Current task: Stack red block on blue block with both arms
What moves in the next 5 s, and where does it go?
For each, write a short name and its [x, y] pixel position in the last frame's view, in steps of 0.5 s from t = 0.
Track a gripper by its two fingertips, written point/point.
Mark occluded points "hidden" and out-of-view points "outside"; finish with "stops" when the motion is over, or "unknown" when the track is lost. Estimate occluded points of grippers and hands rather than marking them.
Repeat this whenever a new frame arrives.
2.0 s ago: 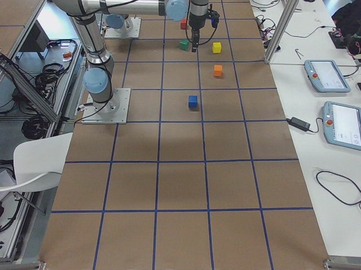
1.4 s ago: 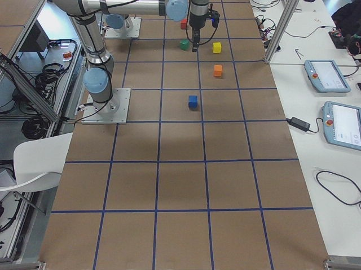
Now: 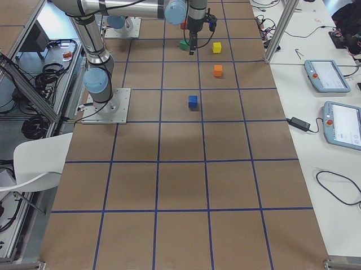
red block: [184, 24] [184, 24] [184, 24] [184, 24] [184, 24] hidden hidden hidden [197, 49] [198, 53] [199, 57]
robot's left gripper: outside outside [182, 11]/[181, 17] [183, 18]/[181, 24] [183, 20]/[182, 26] [185, 20]/[185, 24] [190, 16]/[189, 20] [195, 25]/[195, 29] [197, 41]/[198, 46] [195, 52]/[195, 57] [198, 56]/[198, 61]

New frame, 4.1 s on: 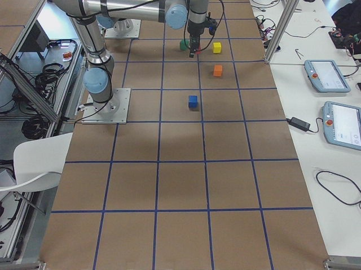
red block: [197, 49] [198, 54] [199, 59] [199, 59] [199, 59] [199, 59] [199, 59] [199, 59] [199, 59] [200, 58] [202, 56]
robot's left gripper: [196, 45]/[196, 50] [196, 54]/[196, 59] [199, 54]/[199, 60] [201, 31]/[201, 39] [202, 4]/[201, 11] outside outside outside outside outside outside
robot's right gripper: [191, 46]/[191, 57] [191, 47]/[191, 58] [191, 46]/[191, 57] [194, 47]/[194, 58] [204, 47]/[206, 57] [207, 46]/[208, 56] [203, 48]/[204, 58] [200, 50]/[200, 59] [198, 52]/[198, 61] [198, 54]/[198, 61] [202, 51]/[202, 57]

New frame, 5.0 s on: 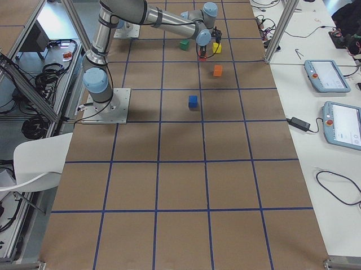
red block: [202, 56] [200, 67] [198, 78] [197, 88] [195, 91] [193, 94] stops
robot's right gripper: [202, 51]/[202, 57] [209, 54]/[208, 61] [203, 70]/[203, 77] [196, 83]/[196, 90] [194, 88]/[194, 95] [192, 89]/[192, 96] [191, 91]/[192, 98] [191, 91]/[191, 98] [191, 91]/[191, 98] [191, 90]/[191, 99] [195, 82]/[195, 93]

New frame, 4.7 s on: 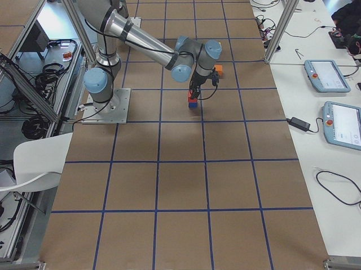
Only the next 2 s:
robot's right gripper: [192, 89]/[192, 98] [196, 73]/[196, 85] [198, 51]/[199, 62] [192, 44]/[194, 55] [188, 42]/[190, 53]

